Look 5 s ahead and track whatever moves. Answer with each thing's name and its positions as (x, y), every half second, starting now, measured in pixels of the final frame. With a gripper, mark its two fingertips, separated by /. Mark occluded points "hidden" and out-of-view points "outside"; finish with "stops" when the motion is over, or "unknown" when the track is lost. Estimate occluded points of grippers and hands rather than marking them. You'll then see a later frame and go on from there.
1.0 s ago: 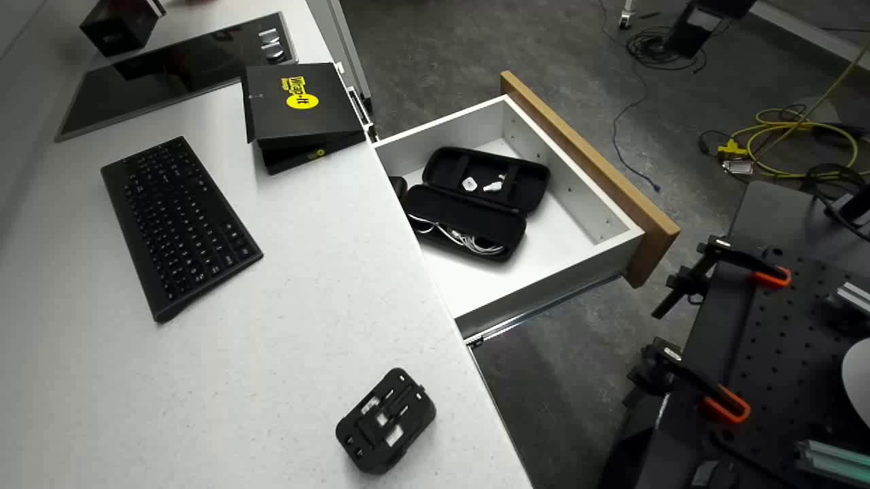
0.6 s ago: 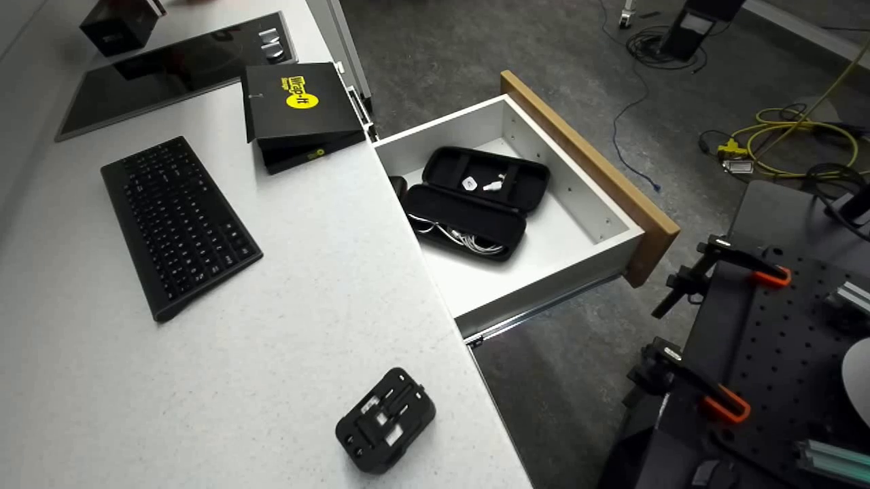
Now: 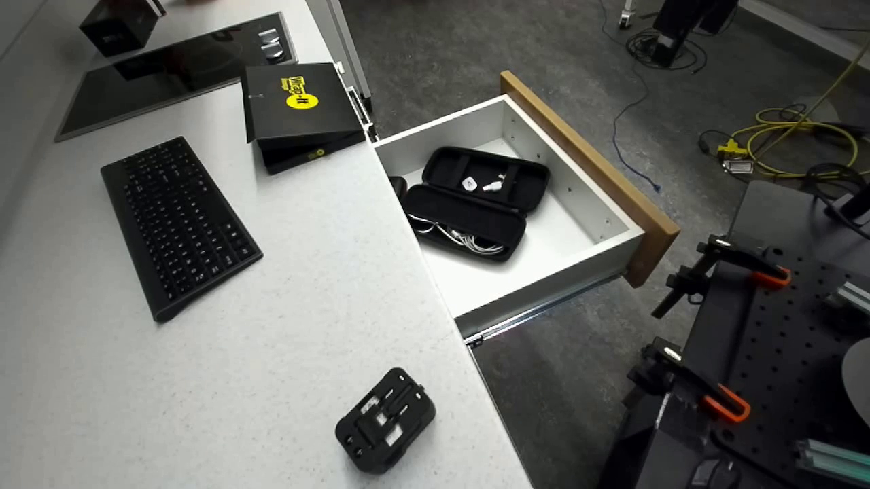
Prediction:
white drawer with wooden front: (508, 208) (508, 208) (508, 208) (508, 208) (505, 209) (480, 219) (458, 227) (452, 229) (420, 241) (376, 257) (332, 273)
black zip case with cables: (476, 204) (476, 204) (476, 204) (476, 204) (472, 205) (447, 215) (426, 224) (420, 226) (396, 236) hidden hidden
black robot gripper: (662, 65)/(707, 39) (659, 77)/(706, 51) (647, 87)/(696, 65) (621, 104)/(674, 85) (576, 131)/(625, 119) (545, 143)/(592, 132) (518, 154)/(562, 145) (510, 162)/(554, 157) (483, 190)/(521, 190) (448, 201)/(484, 200) (413, 212)/(447, 211)

